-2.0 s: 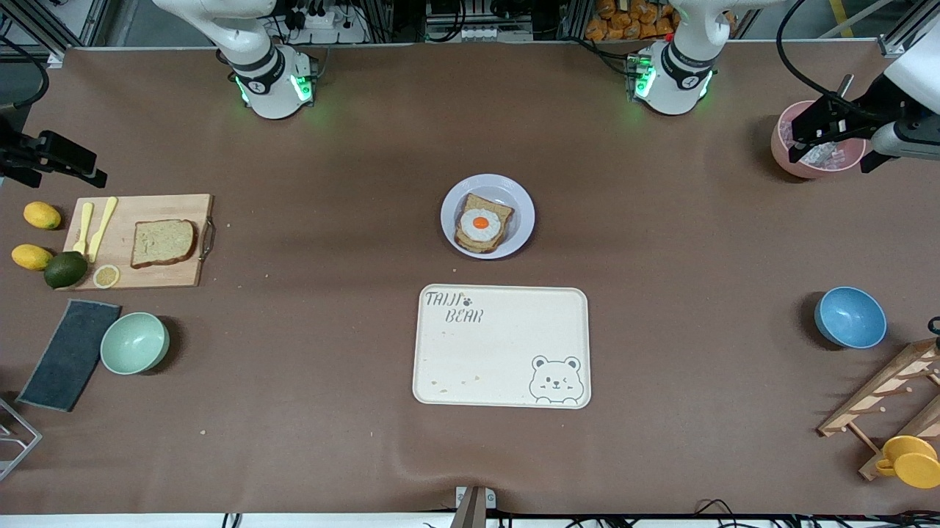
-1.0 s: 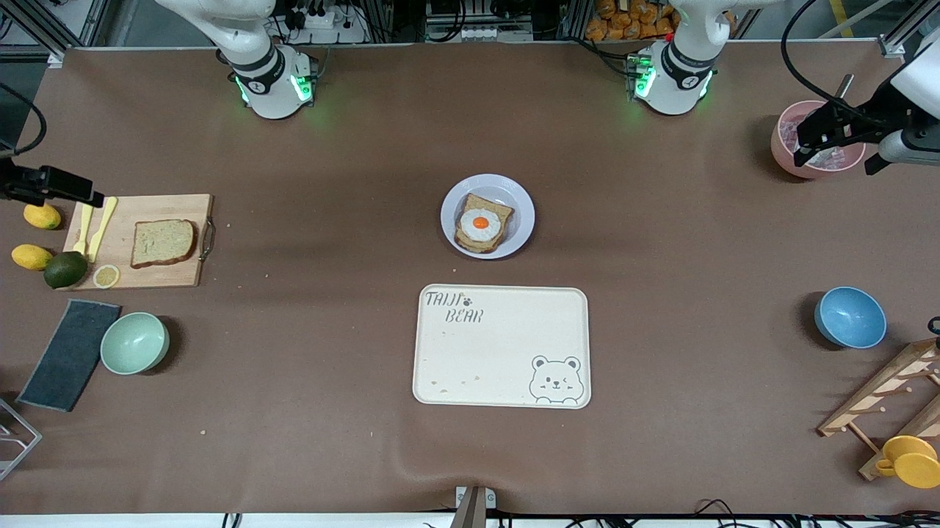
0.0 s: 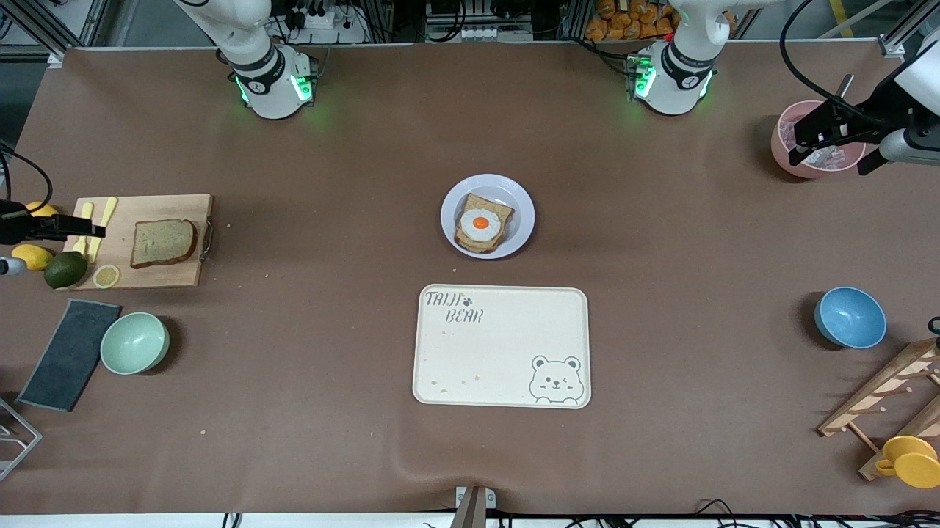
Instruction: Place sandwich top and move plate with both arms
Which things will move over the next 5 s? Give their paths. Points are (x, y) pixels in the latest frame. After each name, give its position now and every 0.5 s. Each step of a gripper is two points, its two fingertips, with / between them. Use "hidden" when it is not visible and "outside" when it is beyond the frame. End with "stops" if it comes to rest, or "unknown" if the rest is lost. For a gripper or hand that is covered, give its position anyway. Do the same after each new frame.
plain bread slice: (163, 242) (163, 242) (163, 242) (163, 242) (163, 242) (185, 247) (220, 254) (262, 257) (342, 245) (414, 241) (462, 232)
robot's left gripper: (793, 161)/(856, 170) (793, 161)/(855, 170) (790, 162)/(851, 171) (787, 163)/(849, 172) (784, 165)/(845, 174) (775, 170)/(834, 180) (757, 186)/(809, 196) (778, 176)/(838, 184) (784, 167)/(847, 175) stops
robot's right gripper: (67, 236)/(102, 232) (98, 243)/(127, 237) (111, 247)/(136, 240) (121, 243)/(139, 237) (137, 245)/(144, 242) (143, 246)/(145, 245) (153, 256)/(154, 255) (235, 263)/(237, 263) (313, 248)/(314, 247) (390, 244)/(391, 243) (439, 229)/(441, 228)

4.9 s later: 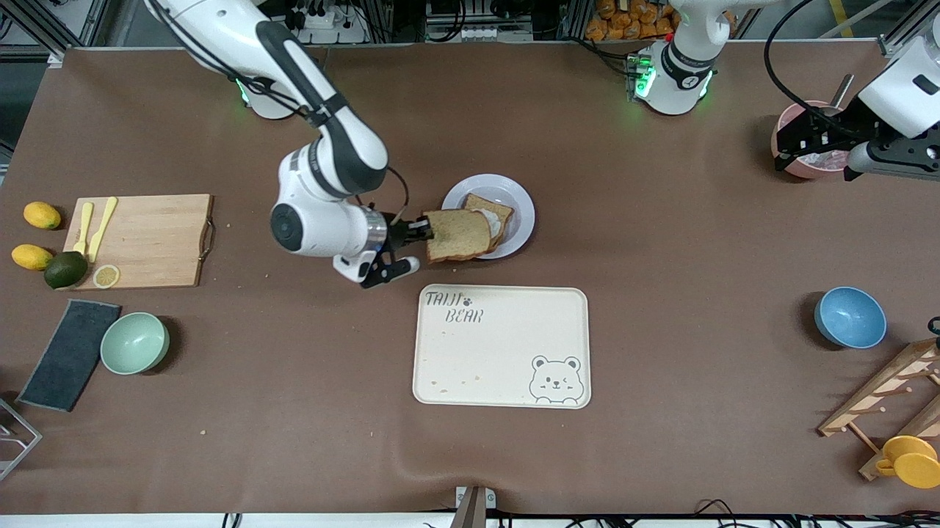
plain bread slice: (457, 235) (480, 223) stops
robot's left gripper: (779, 166)/(842, 175) (777, 167)/(840, 176) (775, 167)/(837, 176) (772, 168)/(834, 176) (748, 179)/(799, 189) (726, 199)/(758, 216) (670, 225)/(691, 243) (598, 218)/(617, 236) (565, 211)/(582, 231) (535, 202)/(552, 220) (528, 204)/(543, 221)
robot's right gripper: (428, 235)/(430, 234) (454, 220)/(456, 219) (452, 217)/(462, 214) (430, 233)/(462, 227) (329, 266)/(365, 261) (233, 276)/(273, 270) (166, 282)/(208, 276) (76, 264)/(123, 256) (27, 189)/(84, 185) stops

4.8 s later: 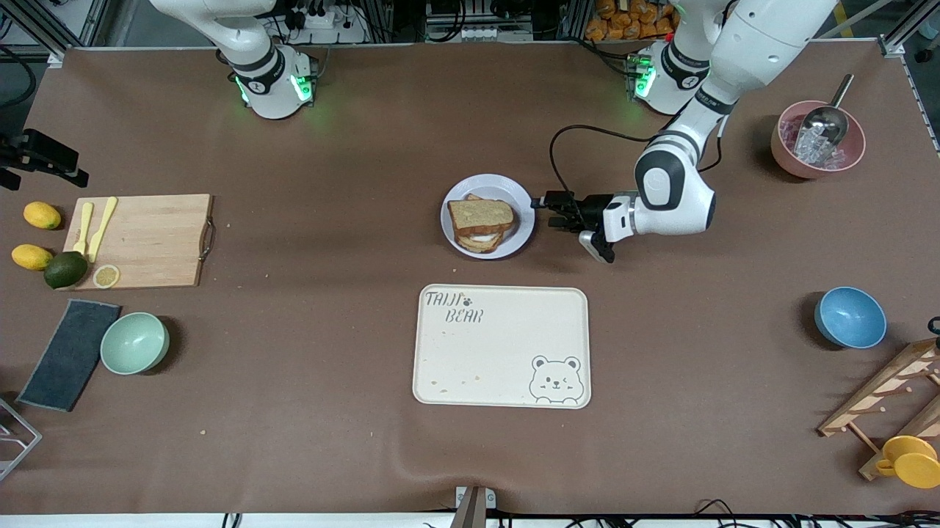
plain bread slice: (480, 217) (480, 217) (480, 217) (480, 217) (480, 217) (482, 208) (487, 208) (491, 216) (498, 227) (531, 261) (554, 299)
white round plate: (488, 216) (488, 216) (488, 216) (488, 216) (488, 216) (488, 214) (489, 215) (493, 224) (499, 234) (533, 268) (557, 304)
bread slice with fried egg: (482, 223) (482, 223) (482, 223) (482, 223) (482, 223) (482, 220) (484, 223) (489, 233) (496, 245) (532, 279) (559, 318)
robot's left gripper: (531, 204)/(547, 221) (527, 204)/(541, 220) (524, 206)/(537, 221) (518, 207)/(531, 222) (512, 206)/(524, 219) (515, 212)/(517, 215) (517, 214)/(518, 216) (520, 219)/(521, 221) (527, 227)/(528, 228) (563, 253)/(564, 253) (587, 287)/(587, 287)

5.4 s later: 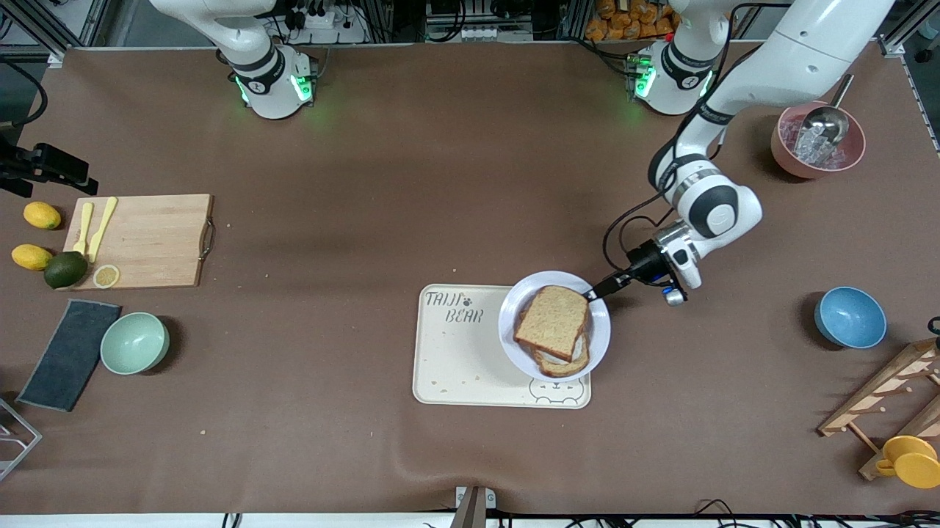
plain bread slice: (552, 321) (530, 330) (509, 339) stops
white round plate: (554, 326) (533, 334) (513, 342) stops
bread slice with fried egg: (558, 340) (538, 348) (517, 356) stops
robot's left gripper: (578, 303)/(578, 303) (550, 314)/(550, 313) (537, 318)/(538, 317) (535, 319)/(535, 319) (538, 325)/(544, 321) (545, 328)/(555, 320) (548, 329)/(559, 321) (560, 333)/(572, 325) (579, 336)/(596, 327) (615, 352)/(640, 348) (674, 369)/(705, 369)

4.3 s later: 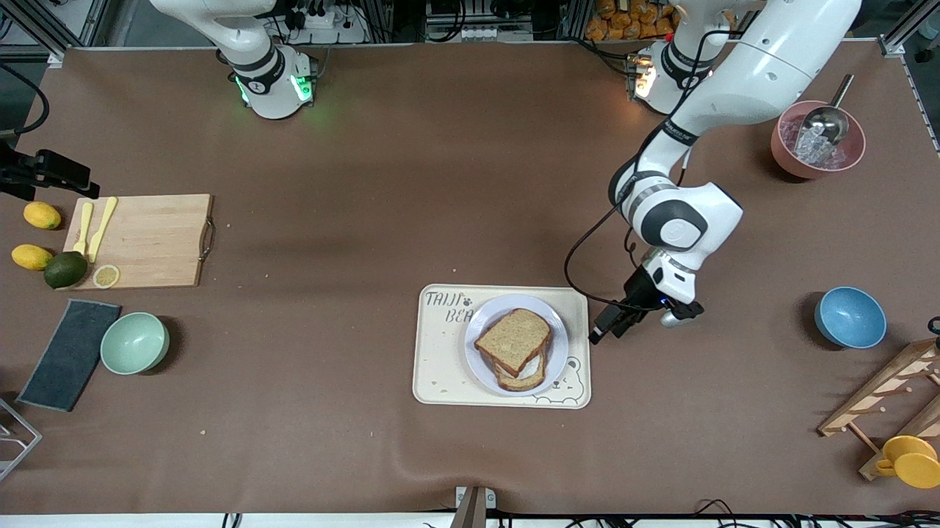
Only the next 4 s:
robot's left gripper: (595, 343)/(616, 337) (646, 363)/(676, 361) (688, 370)/(720, 373) (707, 348)/(741, 356) (724, 320)/(760, 330) (762, 275)/(809, 285) (784, 223)/(840, 231) (766, 185)/(827, 193) (758, 174)/(822, 183)

